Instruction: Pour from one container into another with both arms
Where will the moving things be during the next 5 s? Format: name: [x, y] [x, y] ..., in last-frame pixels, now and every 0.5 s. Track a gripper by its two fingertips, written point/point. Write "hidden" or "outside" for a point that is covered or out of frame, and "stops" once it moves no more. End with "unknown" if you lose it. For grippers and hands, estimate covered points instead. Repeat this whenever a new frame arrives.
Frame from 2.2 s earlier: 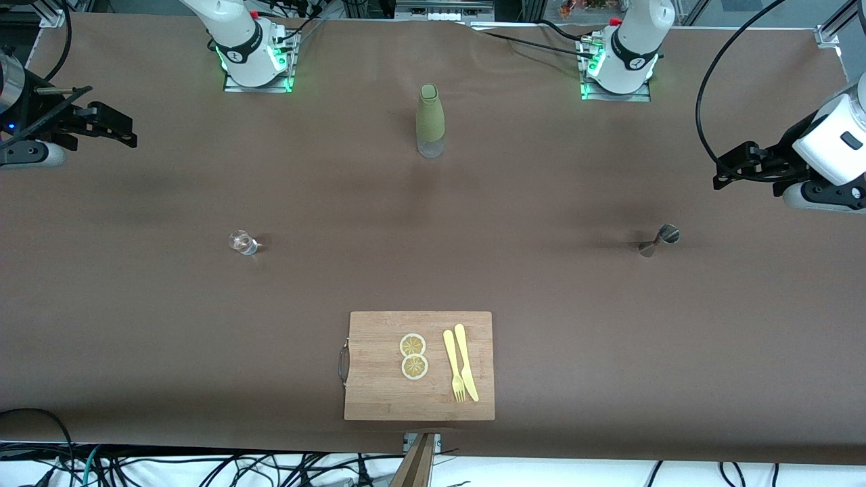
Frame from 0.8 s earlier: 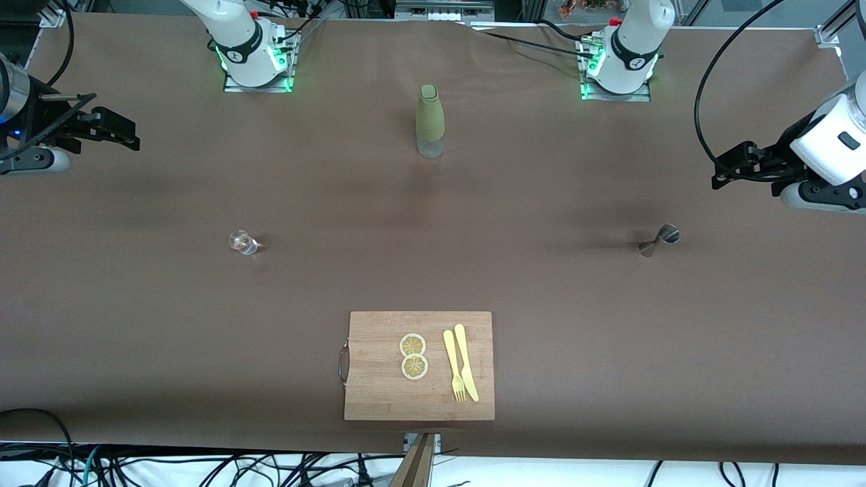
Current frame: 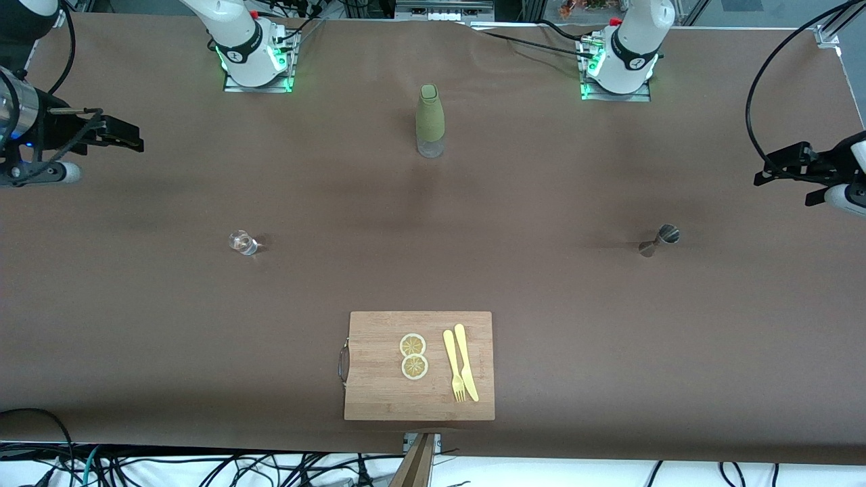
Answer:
metal jigger: [659, 241] [659, 241] [659, 241] [659, 241] [659, 241] [659, 241] [659, 241] [659, 241] [658, 240] [650, 237] [599, 240]
robot's left gripper: [758, 180]/[805, 199] [775, 167]/[799, 206] [757, 165]/[770, 207] [712, 192]/[724, 229] [672, 208]/[681, 242] [659, 217]/[666, 251] [654, 221]/[661, 255] [650, 228]/[655, 253] [650, 232]/[653, 248] [648, 235]/[650, 243] [594, 239]/[594, 247]
robot's right gripper: [87, 150]/[139, 146] [92, 186]/[135, 166] [105, 218]/[130, 186] [148, 237]/[162, 200] [181, 247]/[188, 210] [210, 254]/[214, 219] [228, 255]/[233, 222] [237, 257]/[243, 224] [248, 260]/[254, 227] [253, 260]/[258, 228] [257, 258]/[261, 233]

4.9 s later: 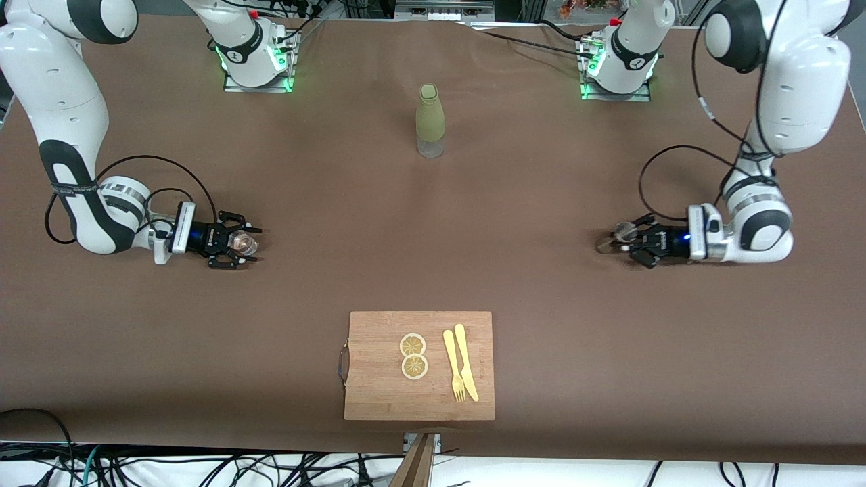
small clear glass cup: [245, 245] [245, 244] [246, 242] [246, 242] [250, 245] [261, 242] [285, 231] [313, 227] [335, 224] [347, 219] [353, 212]
metal jigger: [616, 238] [543, 244] [487, 244] [444, 238] [410, 230] [399, 229] [394, 229] [388, 230] stops
robot's left gripper: [610, 237]/[610, 244] [536, 243]/[535, 251] [472, 242]/[471, 250] [438, 238]/[437, 246] [405, 230]/[404, 238] [395, 231]/[394, 238] [390, 230]/[390, 238] [384, 232]/[384, 239] stops
robot's right gripper: [256, 258]/[261, 232] [260, 256]/[263, 235] [265, 250]/[267, 238] [266, 248]/[267, 242] [275, 251]/[275, 246] [279, 249]/[280, 243] [312, 233]/[312, 227] [339, 230]/[339, 223] [361, 226]/[360, 220] [372, 222]/[372, 216] [375, 214]/[374, 208]

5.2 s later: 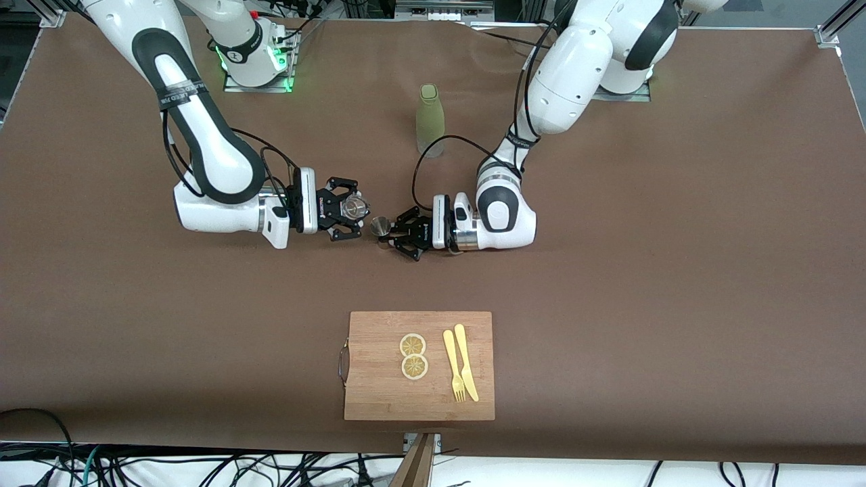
metal jigger: [382, 230] [382, 230] [382, 230] [382, 230] [382, 230] [382, 230] [382, 230] [382, 230] [382, 230] [382, 230] [399, 235]

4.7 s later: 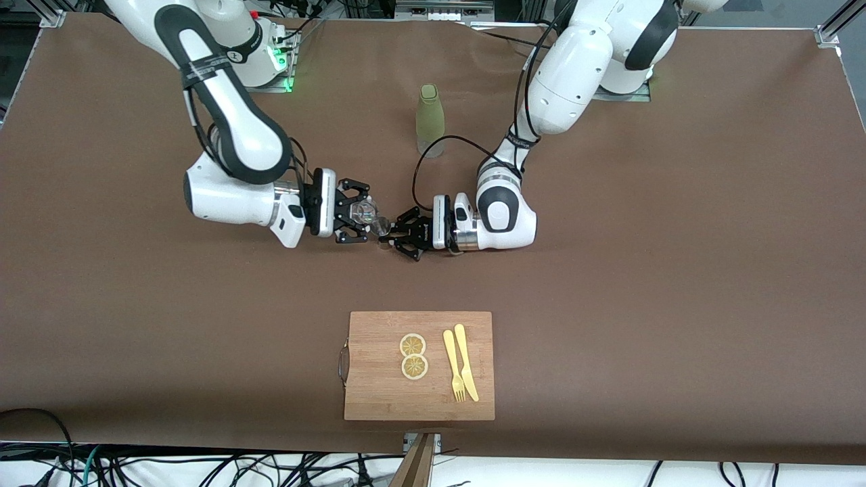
small clear glass cup: [363, 214] [334, 215] [306, 217] [277, 218] [253, 219] stops
metal jigger: [382, 230] [407, 237] [432, 244] [464, 252] [524, 259] [595, 254] [646, 238] [669, 227] stops
robot's left gripper: [378, 232]/[378, 240] [384, 240]/[384, 247] [405, 243]/[405, 251] [459, 253]/[458, 261] [517, 259]/[516, 267] [588, 253]/[588, 261] [641, 236]/[641, 244] [663, 226]/[663, 233] [661, 224]/[661, 231] [656, 224]/[656, 231] [657, 222]/[657, 240]
robot's right gripper: [381, 218]/[381, 212] [346, 219]/[346, 213] [324, 219]/[324, 213] [304, 219]/[304, 213] [276, 222]/[276, 217] [277, 223]/[277, 217] [279, 223]/[279, 217] [278, 228]/[277, 206] [268, 232]/[266, 200] [230, 234]/[229, 200] [207, 233]/[208, 197]

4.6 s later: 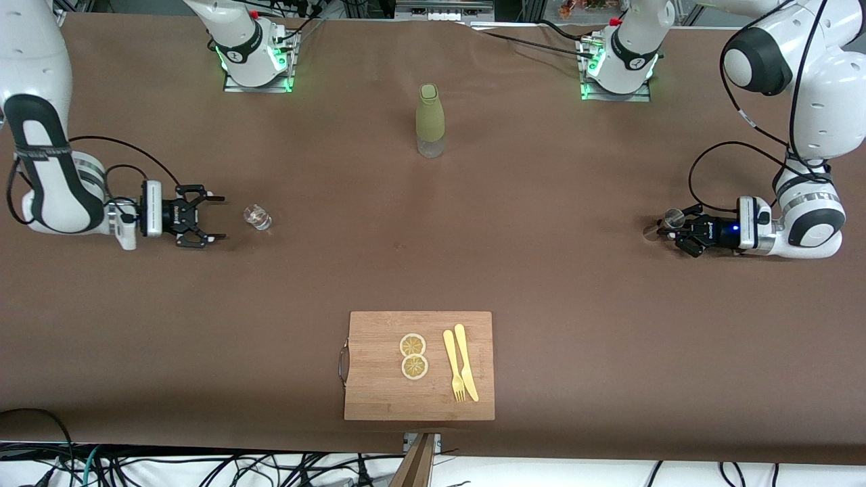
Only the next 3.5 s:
robot's left gripper: [656, 224]/[656, 231] [659, 221]/[659, 243] [691, 216]/[686, 249] [720, 215]/[714, 253] [719, 219]/[721, 256] [691, 224]/[712, 258] [742, 231]/[783, 267] [743, 206]/[793, 221]
robot's right gripper: [225, 234]/[224, 200] [205, 232]/[206, 195] [189, 223]/[196, 188] [163, 218]/[181, 187] [135, 208]/[169, 186] [116, 192]/[164, 182] [76, 167]/[129, 172] [78, 166]/[131, 168]

